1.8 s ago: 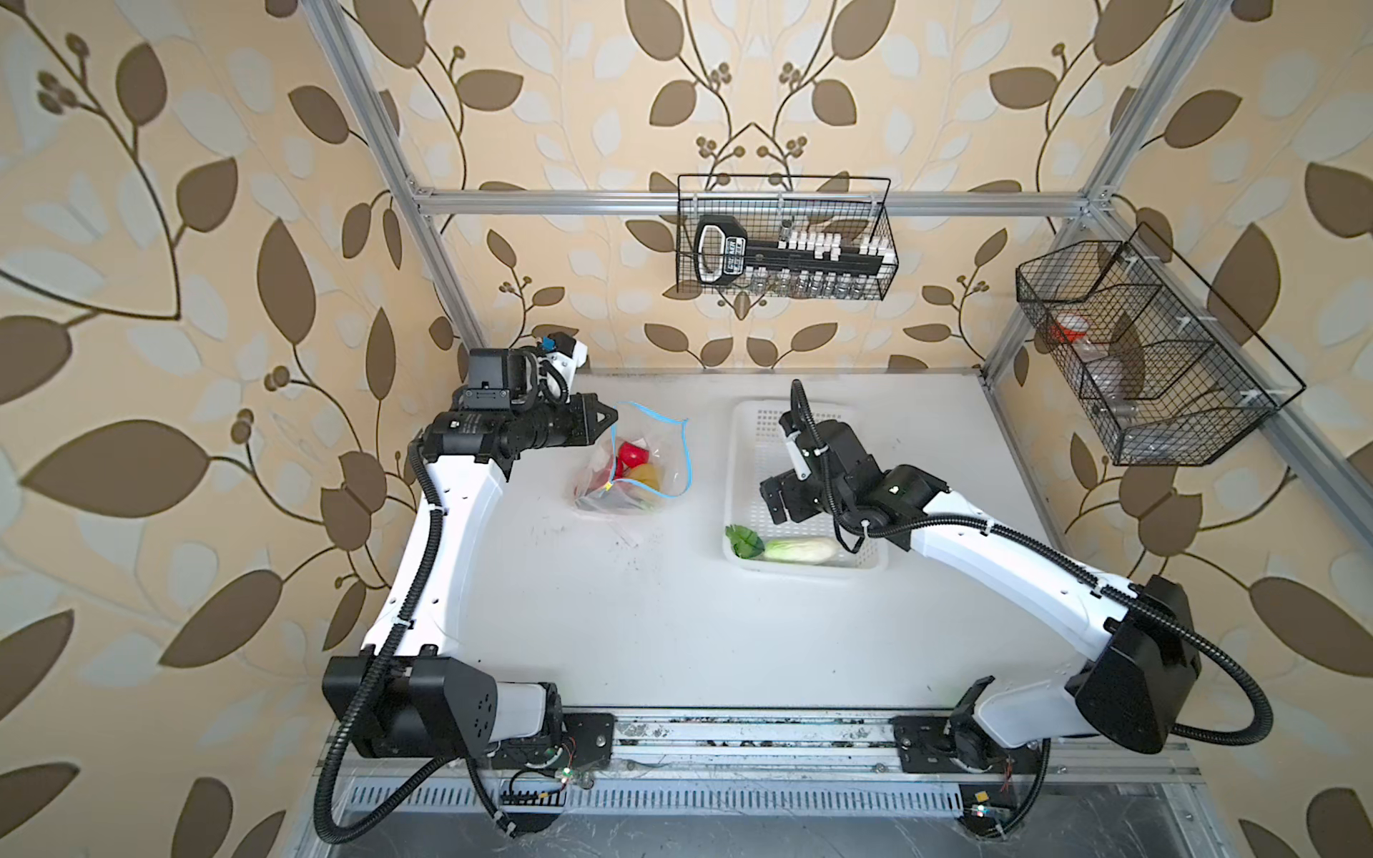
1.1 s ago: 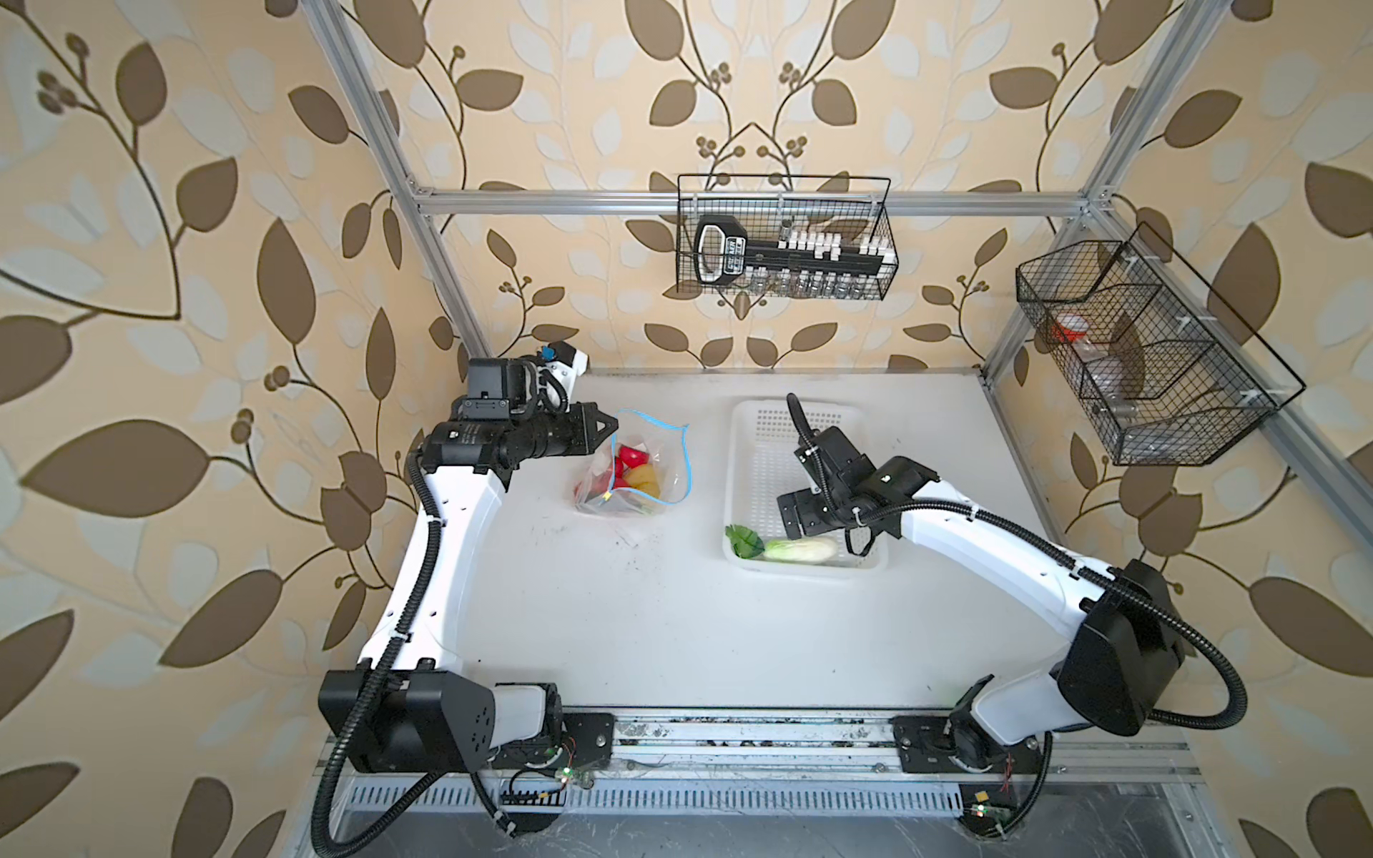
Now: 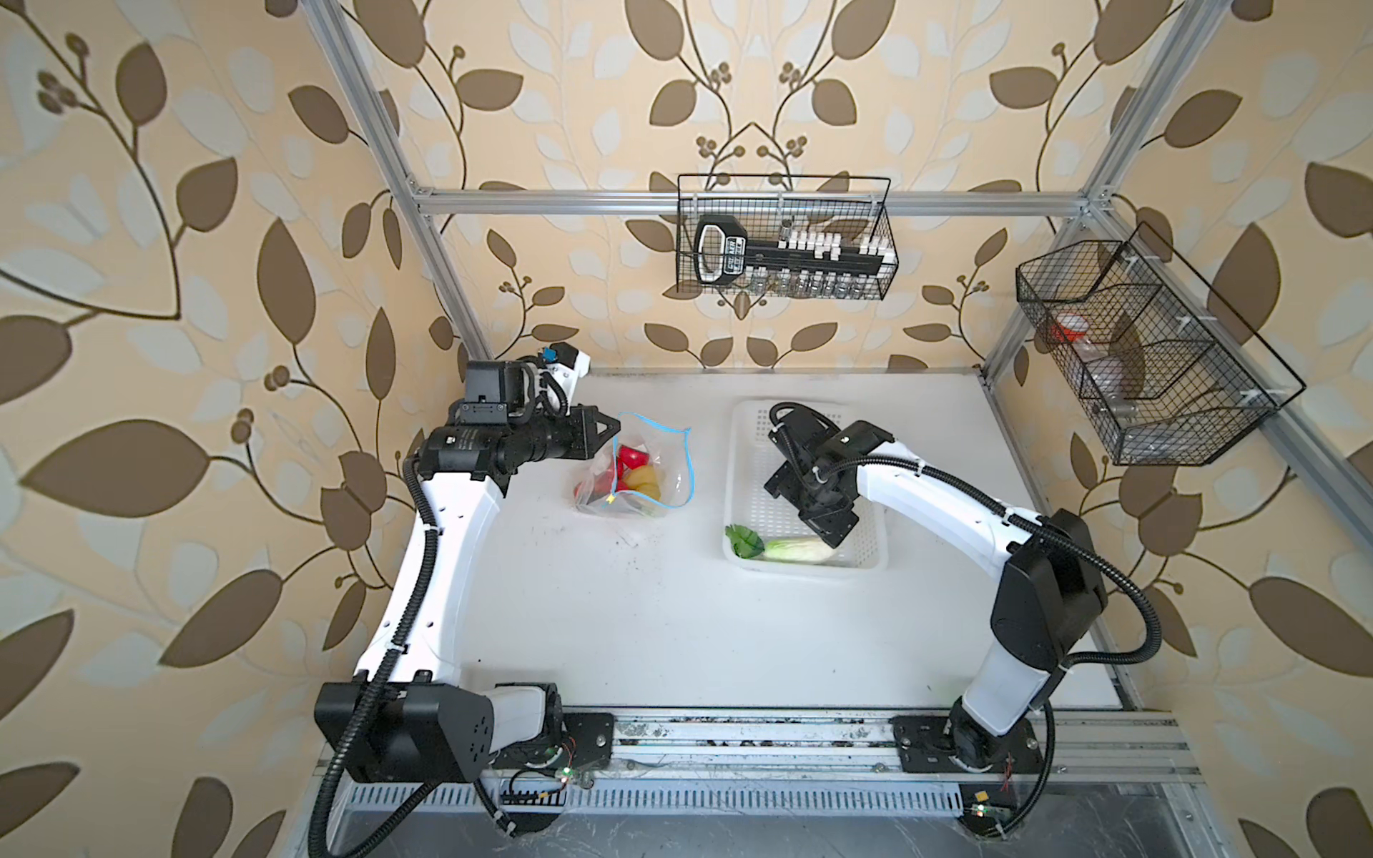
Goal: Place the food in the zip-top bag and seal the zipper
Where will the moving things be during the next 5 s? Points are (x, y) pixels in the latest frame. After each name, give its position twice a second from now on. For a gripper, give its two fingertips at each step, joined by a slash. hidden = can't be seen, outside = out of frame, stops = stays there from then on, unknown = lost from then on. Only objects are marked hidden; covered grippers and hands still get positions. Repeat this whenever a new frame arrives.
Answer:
white radish with green leaves: (781, 547) (783, 545) (784, 543) (785, 544) (785, 544) (782, 534) (776, 519) (776, 516) (779, 517) (779, 507) (775, 462)
robot's right gripper: (780, 498)/(823, 537) (783, 508)/(816, 547) (778, 493)/(808, 532) (775, 495)/(807, 534) (784, 529)/(818, 563) (780, 508)/(802, 533) (780, 487)/(799, 508) (764, 483)/(808, 509) (779, 490)/(805, 500) (781, 488)/(796, 494) (782, 420)/(799, 427)

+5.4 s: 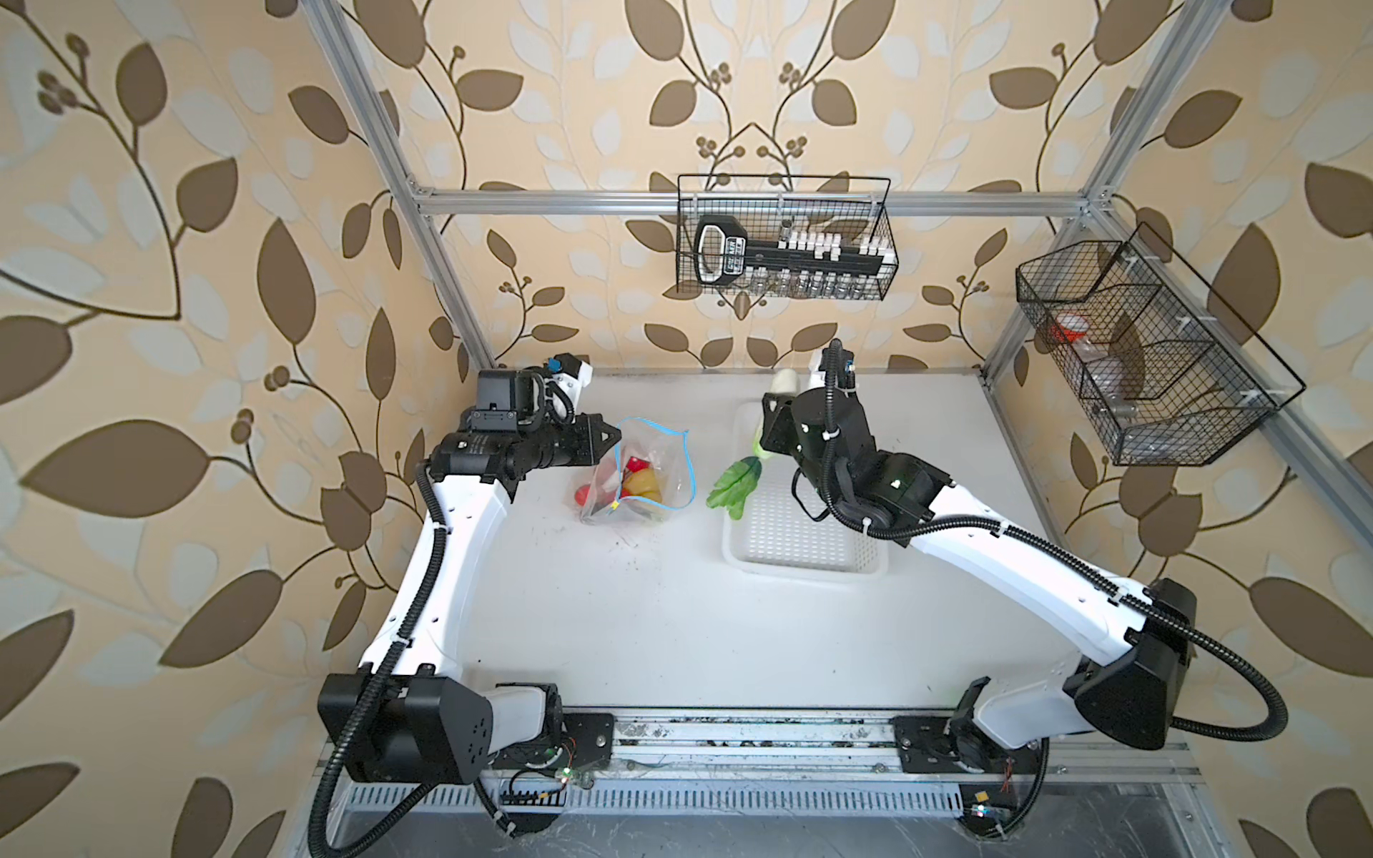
white radish with green leaves: (762, 440) (729, 418) (690, 421) (651, 424) (643, 431) (642, 439) (636, 449) (627, 472) (625, 500) stops
robot's left gripper: (620, 432)/(620, 432) (623, 432)/(623, 432) (624, 422)/(624, 422) (625, 415)/(625, 415) (625, 407)/(625, 407) stops
robot's right gripper: (768, 398)/(788, 404) (737, 376)/(760, 380) (679, 366)/(704, 367) (645, 387)/(669, 385) (632, 417)/(654, 414) (628, 433)/(648, 429) (621, 422)/(641, 418) (610, 430)/(660, 424) (629, 429)/(682, 419) (624, 418)/(680, 409) (642, 437)/(680, 431)

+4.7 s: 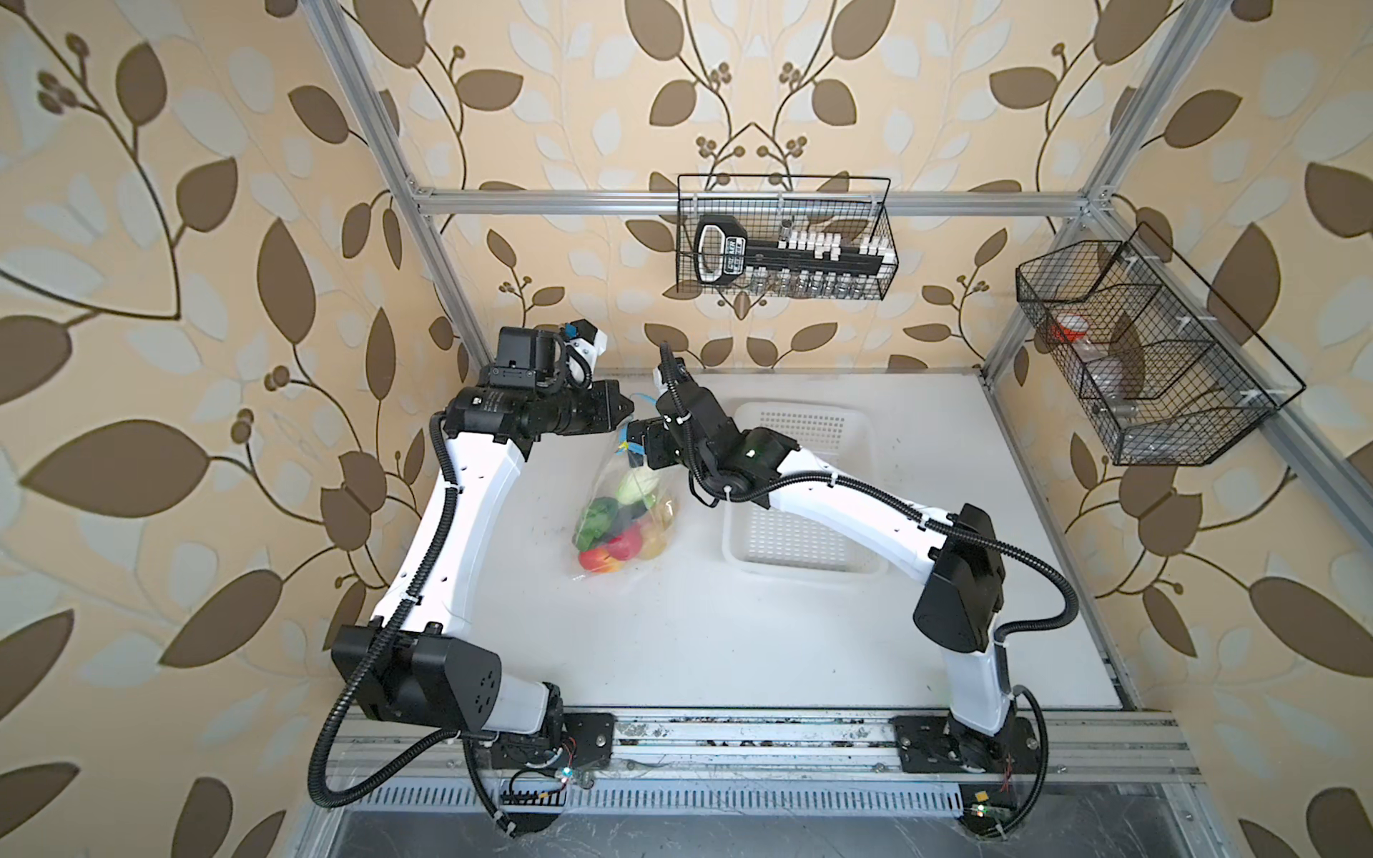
robot's left gripper: (634, 404)/(634, 404) (633, 405)/(633, 405) (632, 410)/(632, 410) (633, 412)/(633, 412) (639, 420)/(639, 420) (644, 423)/(644, 423) (648, 422)/(648, 422) stops
robot's right gripper: (626, 430)/(681, 420) (639, 431)/(693, 424) (655, 400)/(706, 404) (660, 406)/(712, 385) (672, 461)/(717, 411) (676, 509)/(701, 446) (672, 514)/(679, 466) (645, 517)/(644, 482) (644, 517)/(641, 488) stops

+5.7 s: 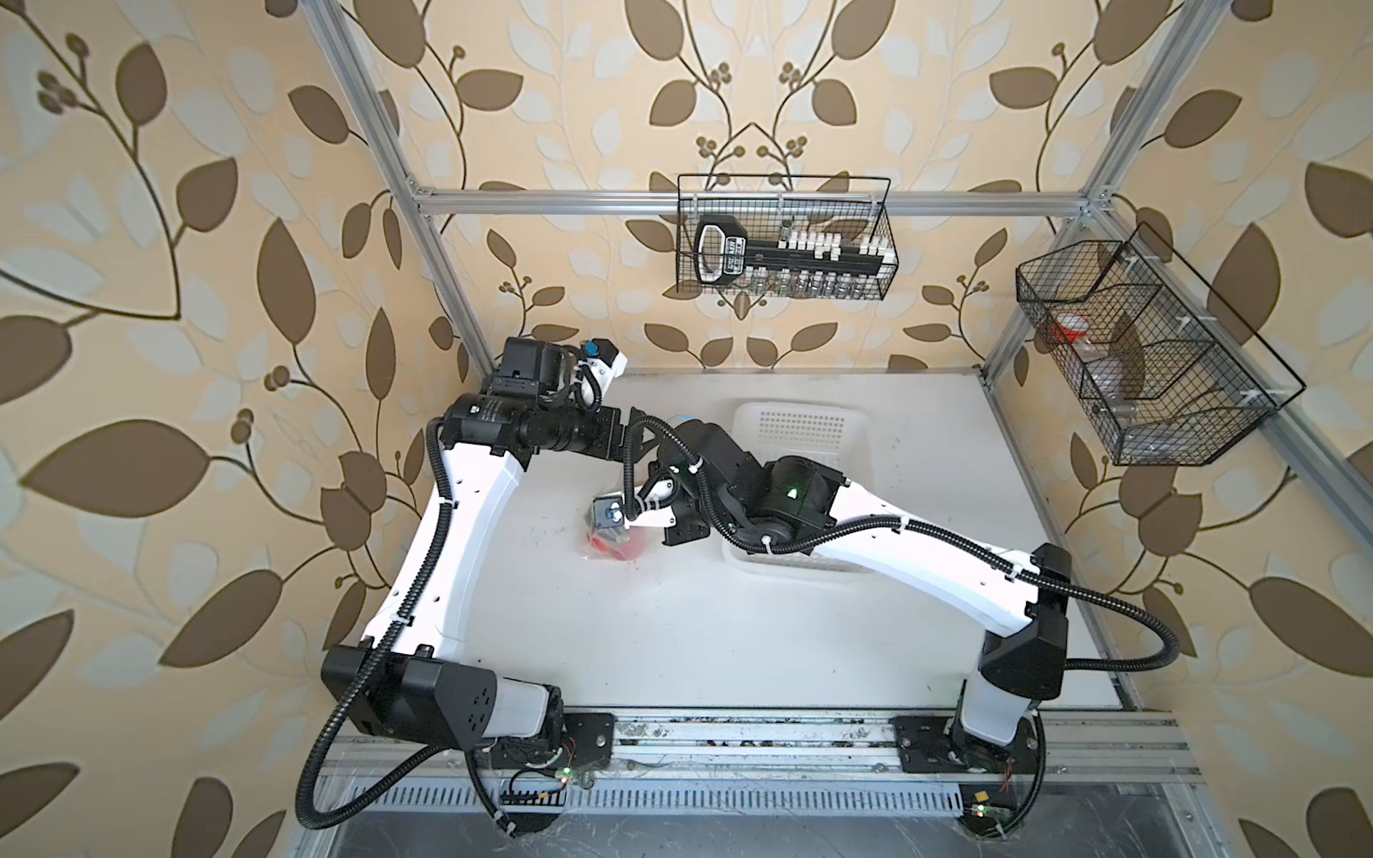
robot's left gripper: (614, 422)/(660, 435) (540, 438)/(589, 464) (587, 467)/(612, 513) (609, 468)/(626, 509) (623, 465)/(634, 492) (633, 473)/(637, 483) (640, 471)/(640, 471) stops
robot's right gripper: (641, 498)/(641, 493) (635, 479)/(636, 474) (634, 472)/(635, 468) (630, 475)/(631, 470) (630, 478)/(630, 474) (633, 477)/(634, 473) (636, 476)/(638, 469) (643, 476)/(646, 458) (641, 473)/(645, 450) (638, 461)/(639, 457) (642, 455)/(643, 451)

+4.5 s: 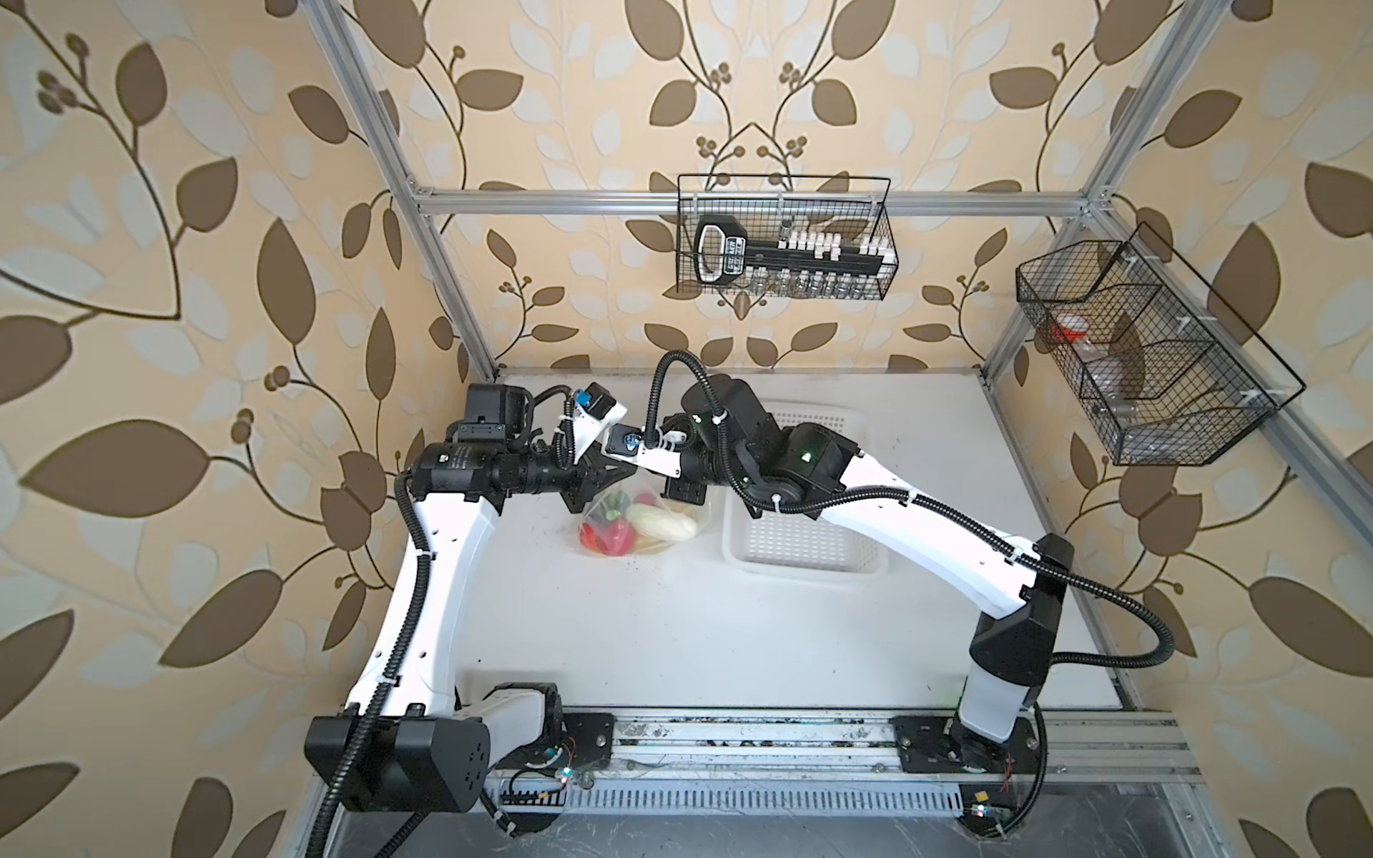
robot's left gripper: (638, 466)/(638, 467) (637, 460)/(637, 460) (636, 454)/(636, 454) (628, 443)/(629, 444) (619, 436)/(620, 436) (607, 427)/(608, 427) (590, 419)/(590, 419) (573, 408)/(573, 408) (569, 411)/(569, 411) (569, 412)/(569, 412) (562, 427)/(563, 427)
robot's right gripper: (638, 461)/(639, 457) (642, 454)/(643, 450) (654, 453)/(655, 449) (666, 454)/(667, 450) (673, 455)/(674, 450) (684, 453)/(685, 449) (699, 456)/(700, 453) (717, 461)/(719, 457) (727, 468)/(729, 465) (728, 467)/(730, 464) (719, 492)/(721, 488)

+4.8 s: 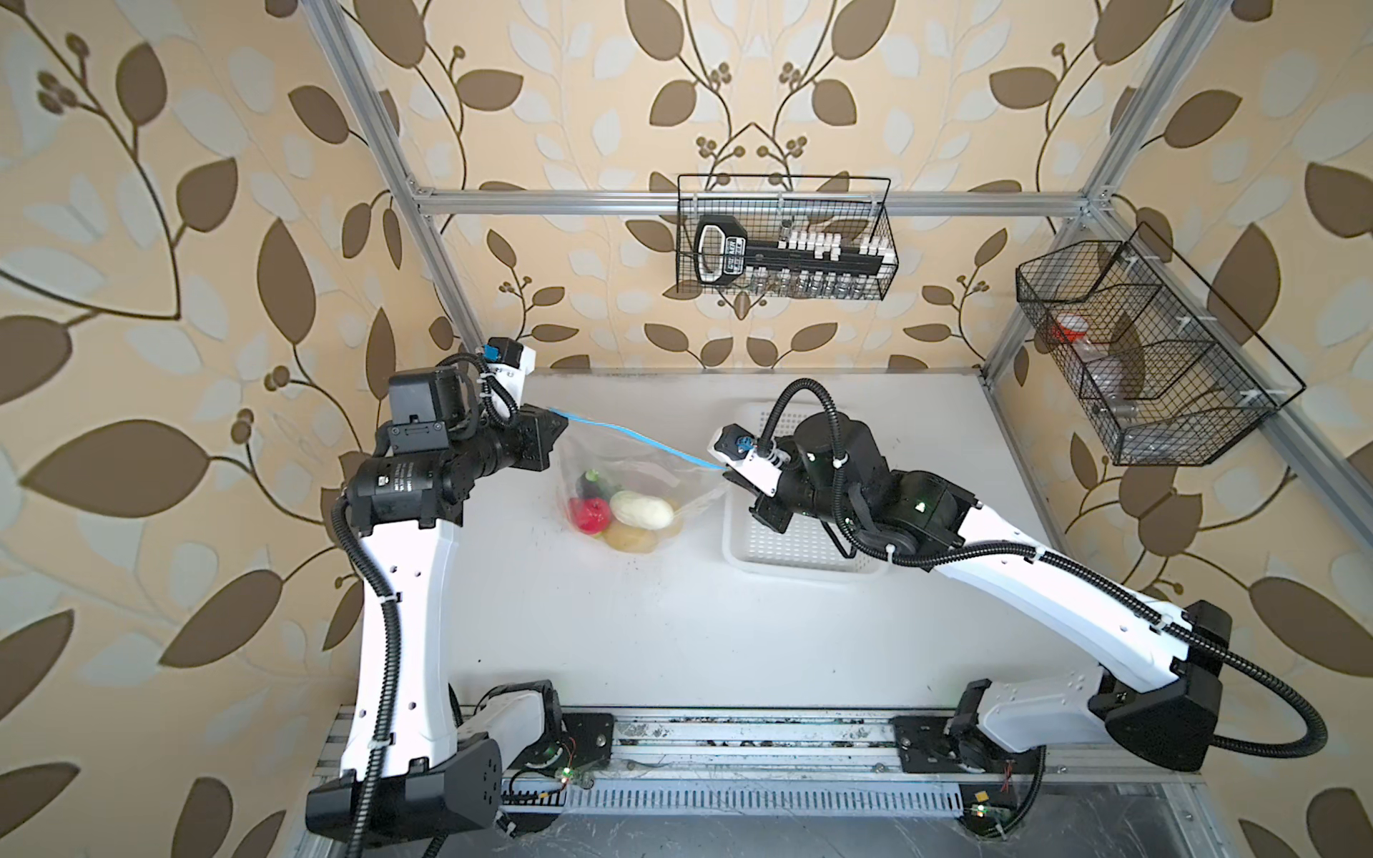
white radish with green leaves: (633, 504) (635, 546) (639, 574) (649, 568) (653, 525) (640, 490) stops
clear zip-top bag with blue zipper: (635, 487) (635, 527) (635, 556) (641, 543) (643, 514) (636, 489) stops
robot's left gripper: (566, 418)/(566, 418) (565, 451)/(565, 451) (565, 487)/(566, 487) (573, 482)/(573, 482) (574, 445)/(575, 445) (576, 420)/(577, 420) (559, 413)/(595, 397) (545, 388)/(586, 375) (545, 422)/(589, 412) (545, 454)/(591, 448) (534, 484)/(581, 473)
robot's right gripper: (726, 475)/(727, 472) (720, 500)/(722, 496) (715, 522)/(717, 518) (714, 493)/(716, 489) (702, 434)/(704, 432) (685, 411)/(687, 408) (669, 426)/(703, 391) (677, 376)/(720, 341) (724, 415)/(769, 383) (812, 446)/(862, 424) (891, 460)/(953, 457)

